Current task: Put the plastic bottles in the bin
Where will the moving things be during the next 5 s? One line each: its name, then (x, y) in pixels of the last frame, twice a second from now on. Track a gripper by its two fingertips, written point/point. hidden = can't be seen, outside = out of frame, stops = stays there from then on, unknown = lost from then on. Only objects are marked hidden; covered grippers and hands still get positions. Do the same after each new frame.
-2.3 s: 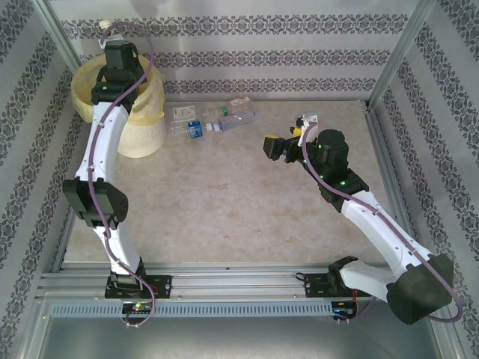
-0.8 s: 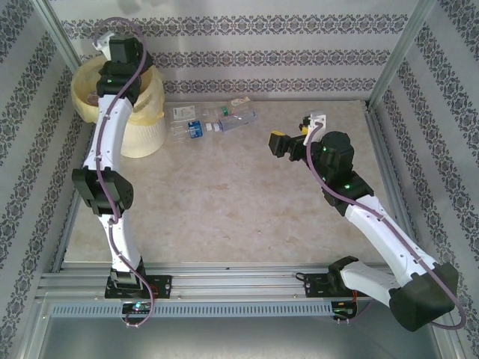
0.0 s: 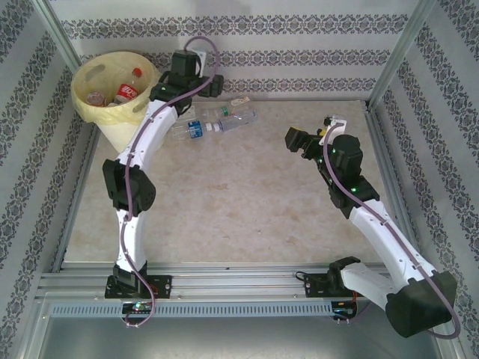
blue-label bottle: (191, 130) (191, 130) hidden (205, 135) (204, 136) (203, 137) (202, 134) (199, 123) (153, 49) hidden hidden
robot's left gripper: (190, 77)/(217, 81) (194, 112)/(214, 125) (179, 122)/(199, 135) (187, 143)/(206, 154) (190, 143)/(205, 151) (191, 142)/(206, 150) (191, 143)/(205, 150) (189, 133)/(202, 138) (150, 72)/(166, 71) (128, 76)/(144, 69) (130, 78)/(153, 68)
robot's right gripper: (292, 128)/(317, 131) (295, 129)/(321, 132) (296, 131)/(322, 134) (296, 131)/(321, 134) (296, 131)/(321, 135) (292, 132)/(316, 134) (264, 142)/(287, 136) (255, 148)/(277, 136) (248, 146)/(270, 133) stops

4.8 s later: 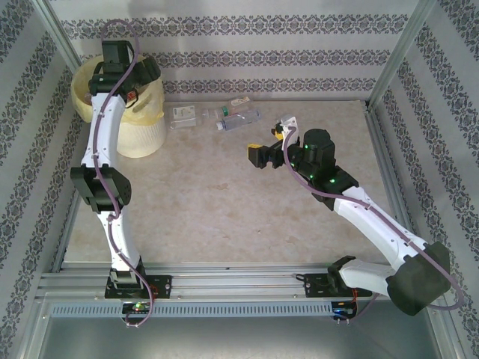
bluish clear bottle with white cap: (239, 120) (239, 120) (239, 120) (239, 120) (239, 120) (239, 120) (239, 120) (239, 119) (239, 118) (237, 118) (209, 94)
robot's left gripper: (130, 79)/(152, 69) (130, 75)/(154, 64) (152, 73)/(178, 65) (201, 90)/(226, 93) (216, 113)/(237, 119) (222, 114)/(242, 119) (228, 122)/(245, 130) (225, 123)/(241, 131) (227, 127)/(238, 132) (222, 132)/(233, 136) (205, 110)/(218, 113)
robot's right gripper: (249, 145)/(271, 132) (251, 142)/(274, 131) (255, 134)/(280, 128) (267, 129)/(290, 134) (272, 129)/(294, 137) (274, 128)/(296, 136) (276, 128)/(297, 136) (278, 127)/(299, 136) (278, 127)/(300, 136) (276, 129)/(297, 135) (242, 135)/(261, 128)

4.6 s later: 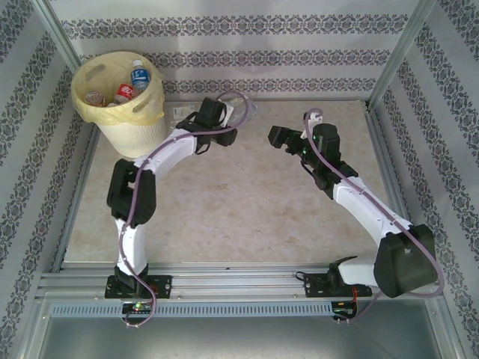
bluish clear bottle with white cap: (237, 117) (202, 89) (145, 61) hidden hidden hidden (104, 89) stops
square clear bottle with white label: (187, 116) (187, 116) (187, 116) (187, 116) (187, 116) (187, 116) (187, 116) (187, 116) (187, 116) (187, 118) (189, 129)
robot's left gripper: (220, 130)/(231, 134) (198, 105)/(212, 108) (131, 88)/(147, 86) (106, 89)/(121, 82) (106, 87)/(129, 73) (122, 85)/(147, 71) (177, 71)/(205, 72) (191, 88)/(217, 89) (190, 103)/(214, 100) (182, 113)/(203, 106) (183, 125)/(204, 117)
robot's right gripper: (273, 129)/(294, 133) (236, 134)/(255, 126) (230, 134)/(248, 123) (230, 135)/(248, 124) (231, 135)/(251, 124) (234, 133)/(255, 122) (239, 131)/(261, 123) (250, 130)/(273, 123) (258, 132)/(281, 126) stops

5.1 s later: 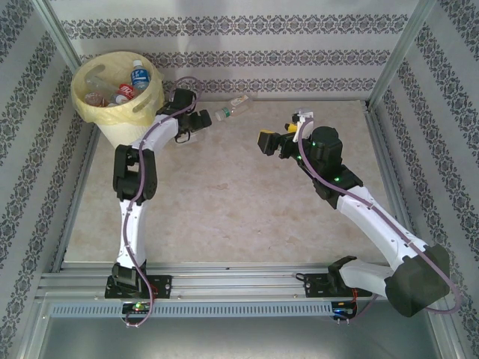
square clear bottle with white label: (189, 131) (195, 143) (200, 156) (201, 159) (201, 157) (201, 157) (196, 149) (171, 104) (146, 60) hidden hidden
robot's left gripper: (184, 131)/(205, 122) (202, 154)/(225, 146) (193, 140)/(219, 141) (190, 150)/(214, 153) (190, 155)/(214, 157) (193, 159)/(212, 161) (191, 153)/(211, 154) (178, 119)/(199, 117) (135, 69)/(160, 64) (107, 66)/(130, 58) (95, 68)/(120, 53)
robot's right gripper: (261, 131)/(285, 126) (261, 131)/(285, 127) (262, 131)/(285, 127) (265, 131)/(289, 127) (265, 131)/(289, 127) (265, 131)/(289, 127) (257, 136)/(280, 128) (243, 138)/(265, 126) (239, 133)/(261, 121) (241, 132)/(263, 121) (242, 133)/(265, 123)

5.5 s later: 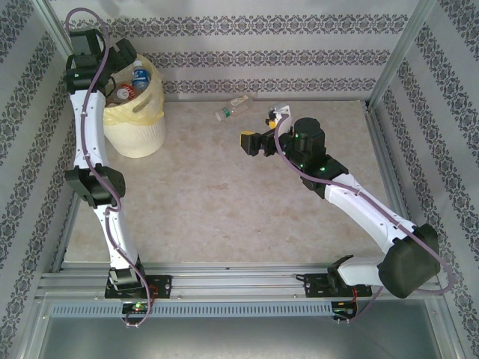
small bottle with green neck band: (234, 107) (234, 107) (234, 107) (234, 107) (234, 107) (234, 107) (233, 107) (233, 106) (233, 106) (229, 109) (221, 119)
robot's left gripper: (103, 65)/(127, 50) (104, 68)/(126, 52) (113, 69)/(136, 55) (176, 71)/(202, 70) (211, 99)/(232, 104) (217, 107)/(235, 119) (215, 111)/(230, 121) (217, 109)/(226, 115) (217, 109)/(228, 116) (218, 116)/(224, 120) (207, 142)/(214, 146)
robot's right gripper: (242, 133)/(265, 122) (243, 132)/(266, 121) (251, 125)/(275, 122) (267, 119)/(289, 127) (264, 115)/(282, 126) (262, 110)/(279, 122) (266, 108)/(285, 118) (266, 109)/(285, 120) (266, 109)/(286, 120) (268, 107)/(288, 118) (276, 110)/(297, 120)

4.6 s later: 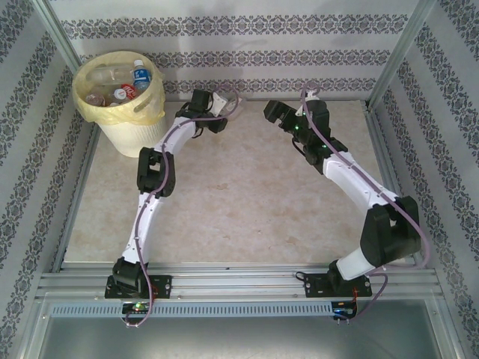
small bottle with green neck band: (228, 110) (220, 122) (218, 126) (219, 125) (214, 125) (187, 95) (154, 56) (146, 64) (142, 74) (141, 81) (141, 81)
robot's left gripper: (217, 119)/(223, 123) (202, 151)/(214, 156) (204, 119)/(228, 121) (202, 129)/(225, 125) (204, 127)/(218, 123) (195, 113)/(209, 112) (135, 51)/(154, 53) (133, 64)/(148, 67) (124, 67)/(147, 76) (130, 55)/(145, 57) (137, 71)/(148, 69)
robot's right gripper: (270, 105)/(290, 115) (277, 111)/(298, 120) (279, 110)/(300, 120) (280, 110)/(301, 119) (281, 112)/(302, 121) (281, 111)/(303, 121) (281, 112)/(302, 122) (283, 112)/(304, 121) stops

